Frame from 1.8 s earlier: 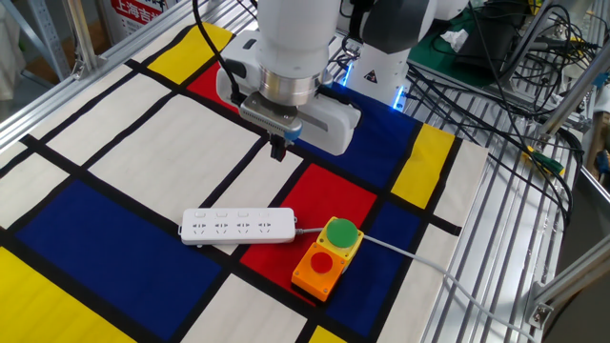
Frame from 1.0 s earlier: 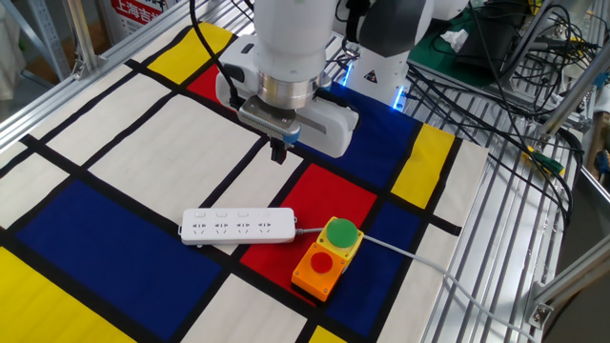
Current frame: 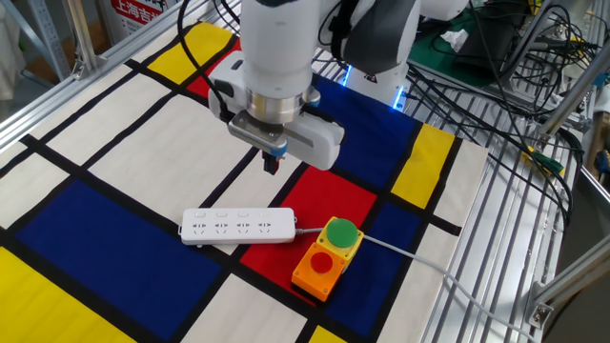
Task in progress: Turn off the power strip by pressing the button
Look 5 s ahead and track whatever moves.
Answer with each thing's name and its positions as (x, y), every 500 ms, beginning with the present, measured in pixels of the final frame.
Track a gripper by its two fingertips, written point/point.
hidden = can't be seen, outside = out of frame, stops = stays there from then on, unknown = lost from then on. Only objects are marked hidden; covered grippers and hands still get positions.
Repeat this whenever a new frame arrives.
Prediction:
gripper: (271, 171)/(271, 171) (268, 168)/(268, 168) (267, 179)/(267, 179) (265, 178)/(265, 178) (266, 178)/(266, 178) (266, 177)/(266, 177) (265, 174)/(265, 174) (263, 176)/(263, 176) (263, 176)/(263, 176) (266, 186)/(266, 186) (267, 197)/(267, 197)

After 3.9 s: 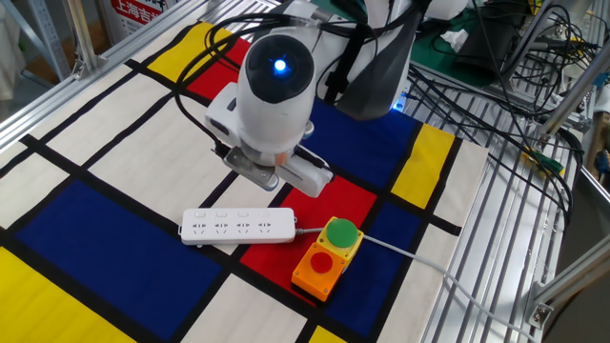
gripper: (263, 176)/(263, 176) (264, 179)/(264, 179) (267, 194)/(267, 194) (266, 205)/(266, 205) (266, 205)/(266, 205) (266, 205)/(266, 205) (247, 198)/(282, 222) (235, 199)/(271, 222) (234, 197)/(270, 219) (233, 195)/(269, 217) (229, 197)/(264, 218)

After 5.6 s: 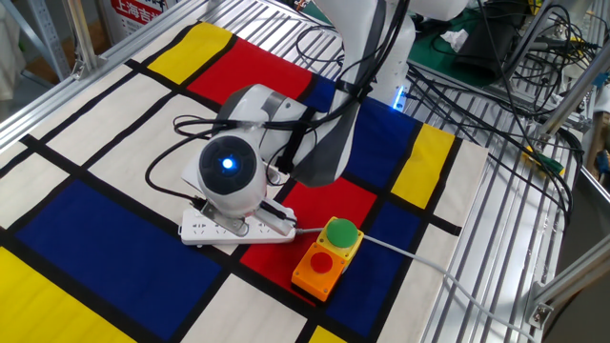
gripper: (228, 197)/(264, 219) (228, 195)/(262, 219) (219, 190)/(253, 211) (219, 184)/(253, 206) (230, 183)/(263, 206) (228, 185)/(262, 207) (230, 187)/(263, 210) stops

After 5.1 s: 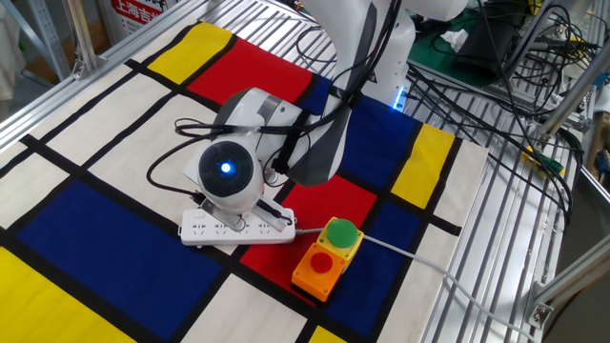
gripper: (228, 190)/(261, 212) (228, 190)/(261, 213) (233, 182)/(267, 206) (235, 171)/(272, 194) (239, 158)/(279, 182) (238, 155)/(278, 179) (234, 149)/(274, 173) (240, 145)/(280, 170) stops

